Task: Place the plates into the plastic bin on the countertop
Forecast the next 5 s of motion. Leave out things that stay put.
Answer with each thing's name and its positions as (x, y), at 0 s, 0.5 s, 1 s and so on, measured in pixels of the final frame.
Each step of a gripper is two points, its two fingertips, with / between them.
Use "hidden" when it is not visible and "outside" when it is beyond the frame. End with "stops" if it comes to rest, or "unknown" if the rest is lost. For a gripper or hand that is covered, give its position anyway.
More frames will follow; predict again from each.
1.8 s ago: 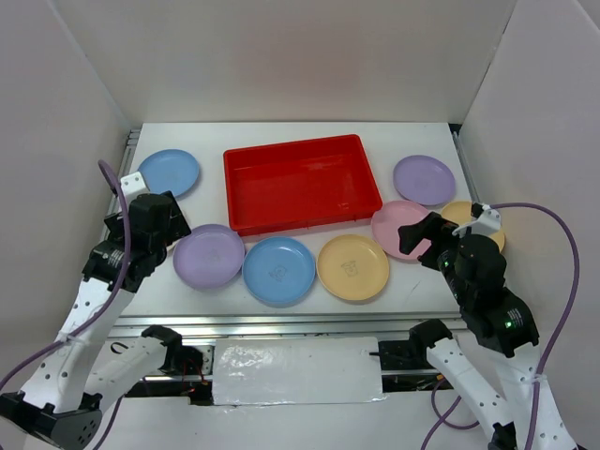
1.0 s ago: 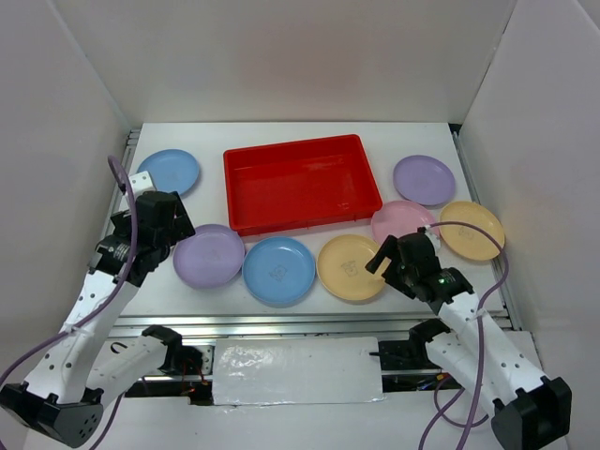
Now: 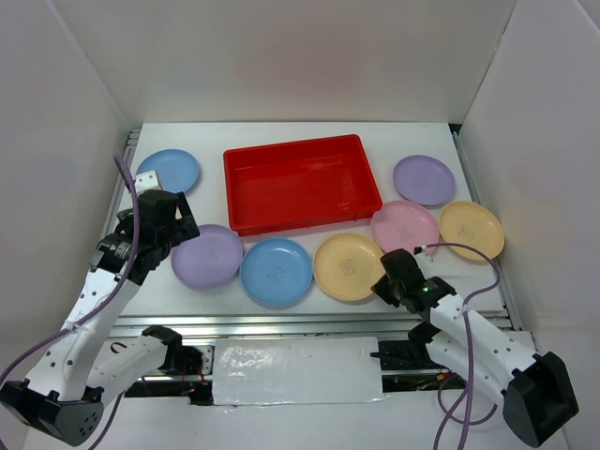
yellow plate: (349, 267) (348, 256) (327, 191) (308, 172) (302, 175) (303, 180) (305, 184) stops
blue plate: (276, 272) (271, 277) (271, 278) (271, 278) (275, 278) (283, 280) (291, 281) (310, 275) (302, 191) (301, 172) (305, 183)
robot's left gripper: (153, 235)/(188, 223) (154, 234)/(189, 223) (157, 235)/(192, 224) (170, 233)/(204, 225) (196, 256)/(227, 248) (219, 291)/(248, 281) (247, 293)/(257, 290) (273, 288)/(273, 288) (259, 176)/(259, 176) (265, 176)/(274, 173) (265, 187)/(295, 182)
robot's right gripper: (374, 288)/(375, 289) (375, 278)/(376, 279) (358, 207)/(358, 208) (332, 173)/(332, 173) (317, 172)/(343, 184) (322, 192)/(352, 200) (327, 198)/(357, 204) (342, 203)/(371, 211) (383, 196)/(405, 215) (387, 203)/(406, 222) (403, 227)/(419, 253)

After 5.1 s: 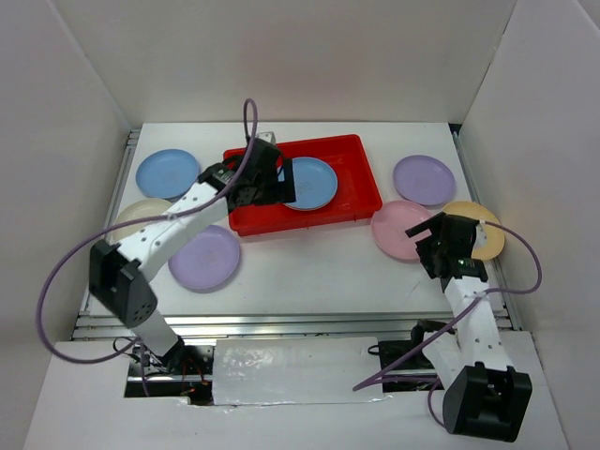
pink plate: (405, 230) (405, 230) (403, 229) (398, 233) (394, 216) (311, 168) (306, 185) stops
robot's left gripper: (259, 199)/(291, 196) (235, 228)/(268, 227) (233, 233)/(265, 232) (232, 233)/(265, 232) (228, 234)/(261, 234) (217, 232)/(250, 229) (207, 236)/(240, 232) (203, 242)/(236, 242) (206, 247)/(240, 249) (216, 250)/(248, 254) (216, 251)/(249, 255)
robot's right gripper: (408, 232)/(423, 259) (409, 246)/(421, 270) (412, 255)/(414, 259) (414, 260)/(414, 261) (416, 247)/(417, 248) (337, 181)/(338, 182) (320, 177)/(344, 192) (407, 214)/(422, 242) (457, 240)/(452, 271) (464, 233)/(458, 263) (465, 245)/(461, 266)

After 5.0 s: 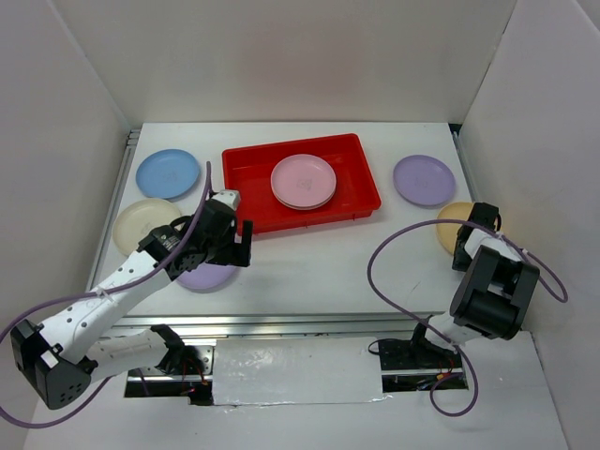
yellow plate: (471, 232) (467, 229) (459, 227) (400, 172) (311, 167) (303, 177) stops
purple plate: (424, 180) (423, 179) (420, 176) (419, 175) (419, 175) (419, 175) (419, 175) (419, 175) (419, 175) (415, 166) (343, 158)
robot's left gripper: (216, 251)/(249, 255) (216, 251)/(249, 255) (216, 251)/(249, 255) (208, 249)/(242, 251) (197, 245)/(231, 244) stops
robot's right gripper: (465, 245)/(461, 266) (462, 253)/(461, 258) (460, 259)/(460, 259) (425, 208)/(425, 208) (323, 177)/(323, 177) (322, 172)/(346, 186) (429, 164)/(447, 188) (435, 178)/(449, 200) (431, 198)/(434, 201) (437, 184)/(437, 184) (376, 144)/(376, 144)

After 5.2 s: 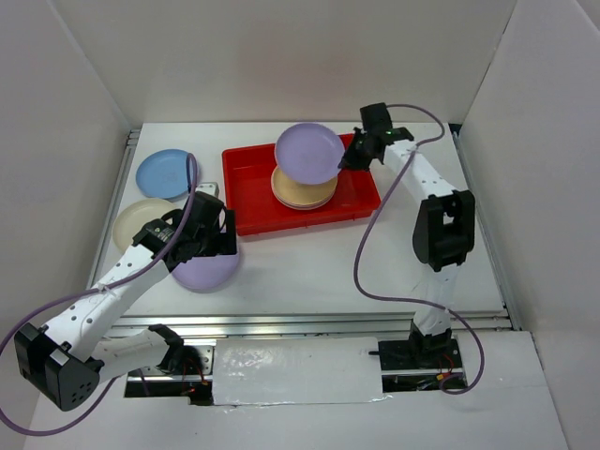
purple plate: (309, 154) (304, 168) (304, 176) stops
purple plate: (204, 257) (204, 257) (204, 257) (196, 249) (186, 240) (238, 199) (292, 176) (304, 174) stops
cream plate: (147, 227) (147, 227) (147, 227) (146, 227) (145, 227) (144, 227) (144, 227) (144, 227) (144, 227) (149, 231) (193, 198)
robot's left gripper: (198, 246)/(232, 244) (194, 249)/(227, 242) (175, 284)/(193, 256) (182, 291)/(186, 283) (172, 282)/(172, 282) (201, 212)/(201, 212) (267, 180)/(271, 178) (205, 194)/(230, 176) (129, 260)/(135, 230) (141, 252)/(141, 251) (132, 244)/(132, 244)
robot's right gripper: (342, 166)/(342, 166) (326, 151)/(352, 164) (314, 208)/(336, 212) (315, 227)/(335, 228) (320, 224)/(342, 226) (329, 211)/(352, 216) (348, 209)/(371, 217) (351, 214)/(373, 221) (335, 230)/(355, 233) stops

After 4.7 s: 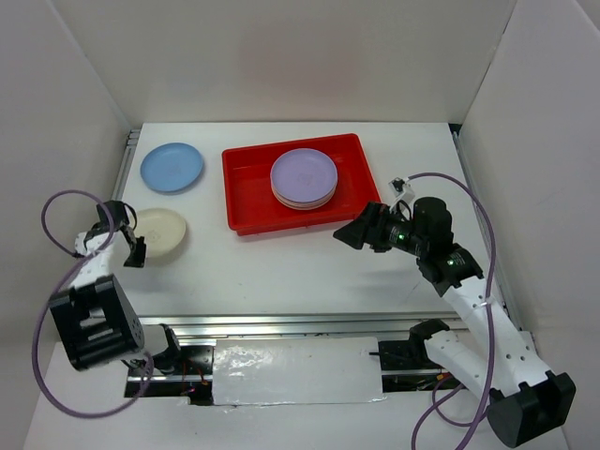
cream plate: (152, 233) (227, 170) (290, 166) (303, 172) stops
blue plate: (172, 167) (172, 167) (172, 167) (172, 167) (172, 167) (170, 165) (168, 162) (260, 119) (300, 166) (303, 171) (303, 171)
robot's left gripper: (141, 260)/(141, 260) (180, 195)/(180, 195) (274, 168)/(274, 168) (201, 180)/(224, 160) (148, 207)/(159, 181) (152, 201)/(160, 182) (153, 191)/(153, 191) (228, 129)/(228, 129) (264, 172)/(284, 164) (215, 163)/(247, 153) (126, 239)/(162, 222)
robot's right gripper: (335, 233)/(354, 234) (338, 226)/(358, 230) (353, 219)/(375, 227) (355, 217)/(377, 225) (346, 227)/(365, 232) (345, 230)/(364, 235) (345, 229)/(364, 234) (351, 222)/(373, 230) (358, 220)/(380, 228) (381, 204)/(409, 213) (412, 208)/(450, 214)

